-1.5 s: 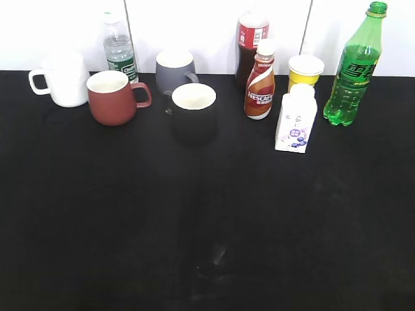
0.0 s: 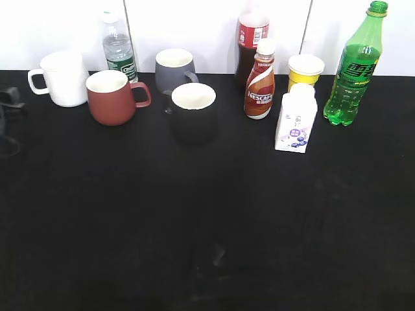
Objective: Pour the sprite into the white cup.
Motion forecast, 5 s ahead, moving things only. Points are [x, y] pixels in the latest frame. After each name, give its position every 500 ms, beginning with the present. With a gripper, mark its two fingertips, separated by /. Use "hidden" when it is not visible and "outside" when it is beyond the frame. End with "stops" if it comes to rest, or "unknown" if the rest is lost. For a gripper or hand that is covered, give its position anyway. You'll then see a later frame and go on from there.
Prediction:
white mug: [63, 80] [58, 72] [52, 63] [47, 55] [73, 97] [86, 117] [87, 118] [88, 118] [89, 117] [100, 140] [106, 148]
green Sprite bottle: [356, 68] [356, 68] [356, 68] [356, 68] [356, 68] [356, 68] [357, 68] [354, 45] [348, 6] [203, 46] [188, 58]
robot's left gripper: outside/[12, 94] [11, 85]/[35, 85] [29, 77]/[42, 77] [22, 51]/[25, 51] [28, 82]/[31, 83] [56, 88]/[60, 89] [57, 88]/[60, 89] [60, 95]/[63, 97] [61, 87]/[64, 88] [79, 102]/[82, 104] [89, 105]/[92, 107]
robot's right gripper: outside outside outside outside outside [367, 107]/[407, 106] [335, 89]/[367, 88] [331, 87]/[350, 84] [317, 1]/outside [212, 63]/[219, 35] [210, 43]/[210, 15]

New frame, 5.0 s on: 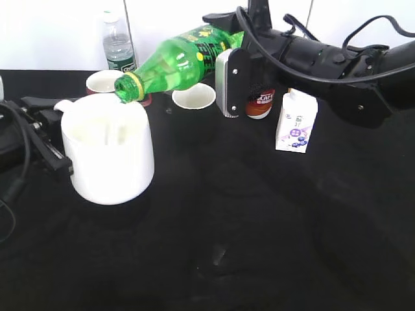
white mug: [106, 148] [107, 151] [109, 154] [107, 146] [68, 97] [29, 52] [58, 76] [64, 80] stops
green Sprite bottle: [188, 58] [187, 56] [187, 55] [188, 43] [206, 21] [230, 11] [231, 10] [236, 12] [267, 24] [312, 41] [356, 59]
robot's left gripper: [89, 105]/[92, 107] [93, 111]/[96, 114] [92, 111]/[95, 113] [90, 109]/[93, 112] [65, 77]/[69, 79] outside [36, 73]/[38, 73] [26, 78]/[42, 77] [35, 58]/[55, 59] [40, 111]/[62, 114] [40, 111]/[62, 113]
robot's right gripper: [210, 43]/[210, 15] [212, 38]/[211, 9] [212, 35]/[211, 7] [213, 34]/[212, 6] [202, 26]/[221, 7] [201, 22]/[222, 11] [201, 21]/[222, 11] [203, 21]/[223, 12] outside [348, 69]/[367, 68] [338, 74]/[366, 71]

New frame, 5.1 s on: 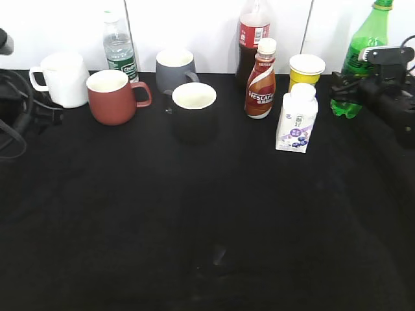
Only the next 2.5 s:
robot's left gripper: [39, 110]/[61, 112] outside/[23, 222] outside stops
robot's right gripper: [339, 76]/[367, 73] [382, 149]/outside outside outside stops

